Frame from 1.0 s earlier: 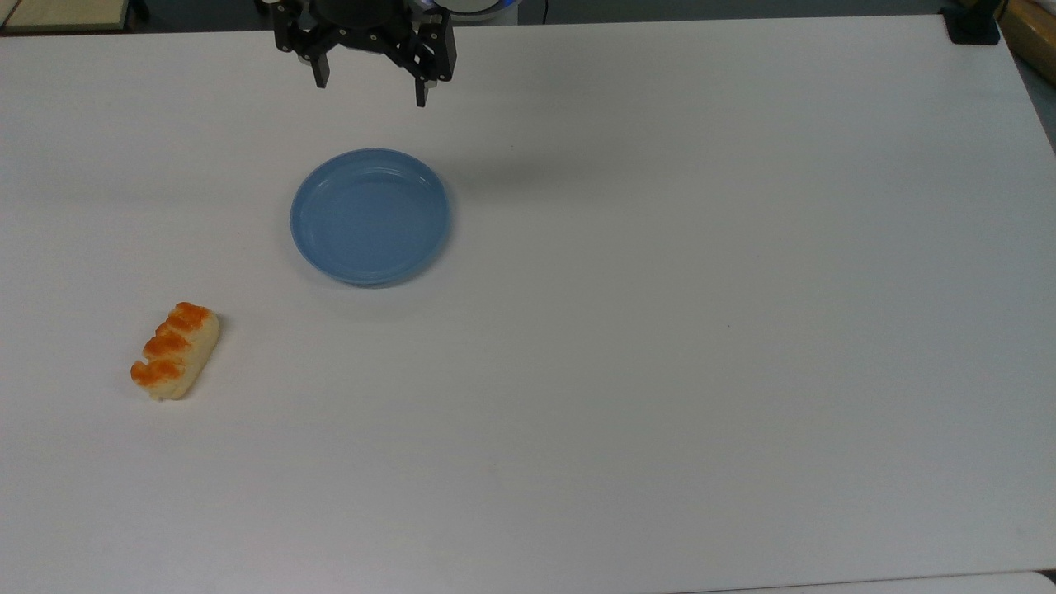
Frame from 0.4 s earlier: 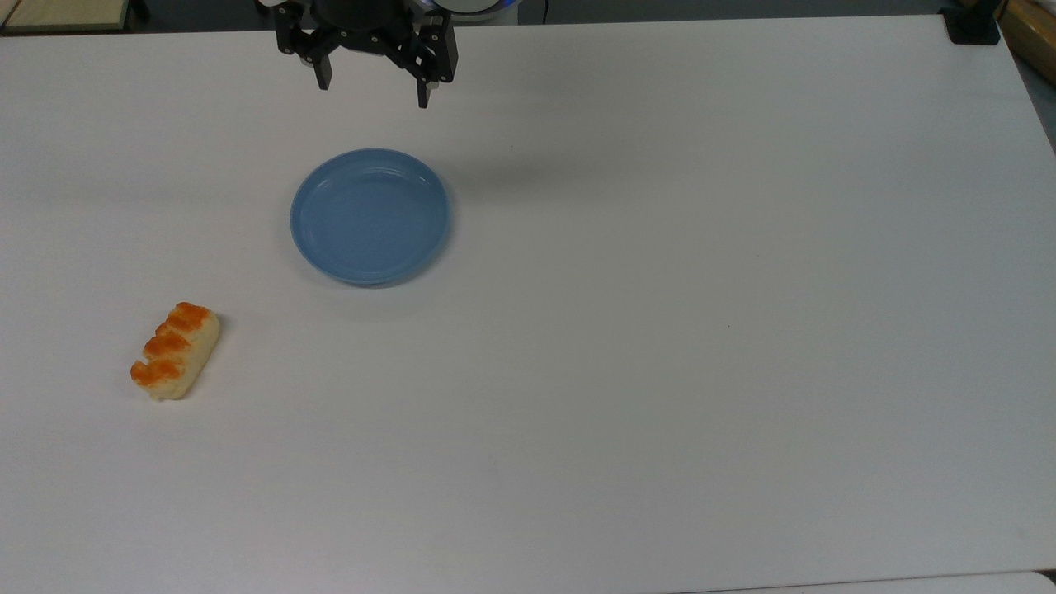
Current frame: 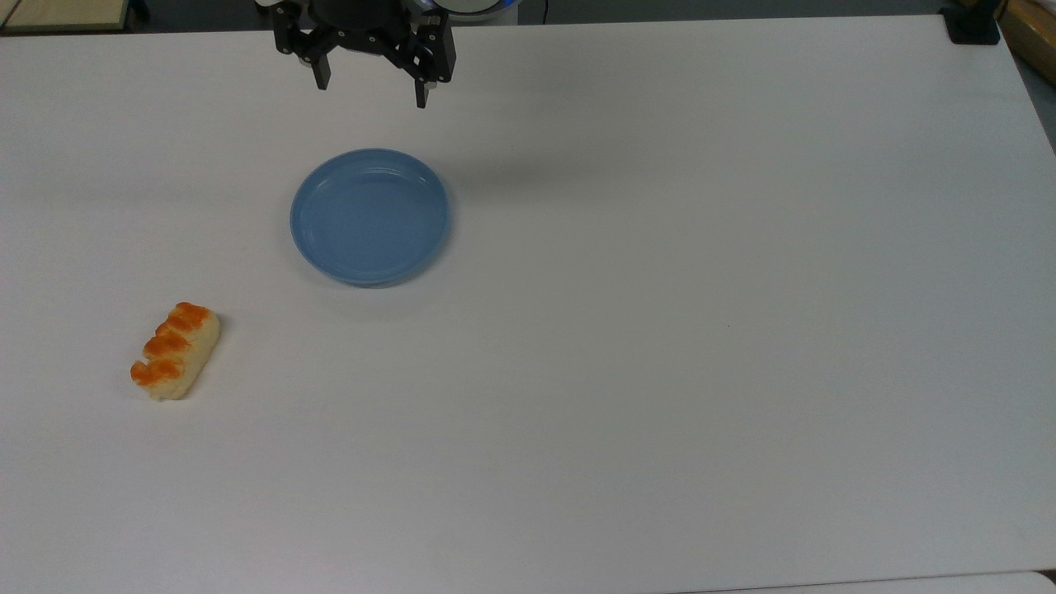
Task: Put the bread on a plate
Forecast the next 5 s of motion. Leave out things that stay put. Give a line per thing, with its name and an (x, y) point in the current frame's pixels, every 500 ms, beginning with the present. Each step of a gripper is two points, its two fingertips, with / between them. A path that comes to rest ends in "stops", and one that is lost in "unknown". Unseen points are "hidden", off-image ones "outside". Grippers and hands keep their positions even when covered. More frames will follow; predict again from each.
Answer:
gripper: (327, 83)/(417, 99) (324, 84)/(413, 100) (325, 85)/(414, 101) (329, 88)/(419, 102) (324, 90)/(413, 104) (213, 159)/(295, 185) (122, 229)/(190, 266) (119, 285)/(179, 325) (135, 334)/(192, 373) (161, 352)/(200, 379) (160, 363)/(183, 377)

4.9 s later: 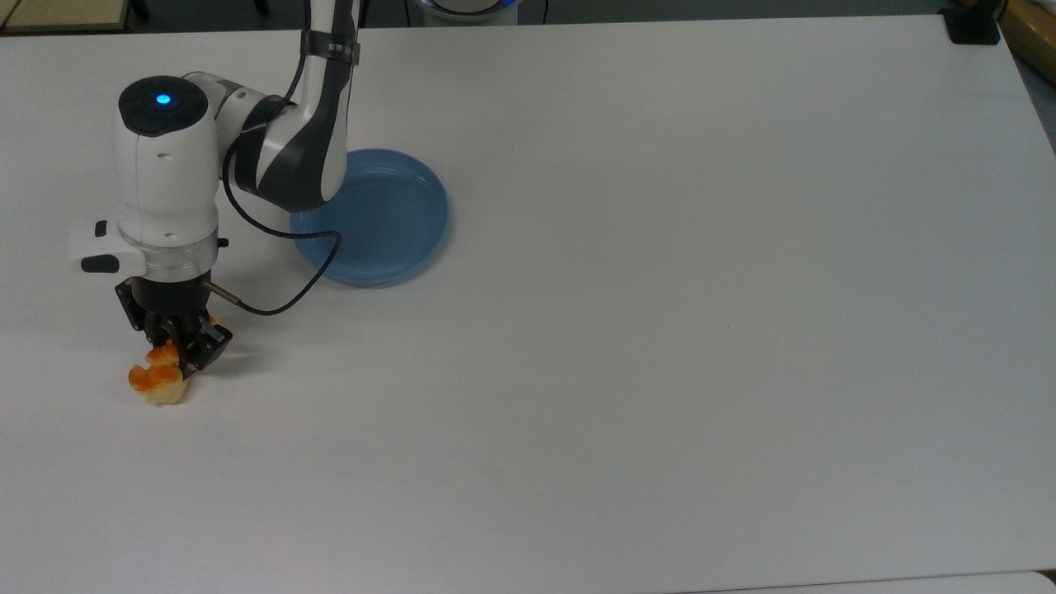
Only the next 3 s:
orange-topped bread roll: (175, 355) (202, 334) (312, 269) (385, 224) (392, 222) stops
gripper: (166, 362)/(189, 376) (193, 345)/(220, 359) (343, 266)/(375, 274) (373, 228)/(405, 235) (351, 224)/(416, 237) (347, 171)/(421, 187) (364, 74)/(451, 88)

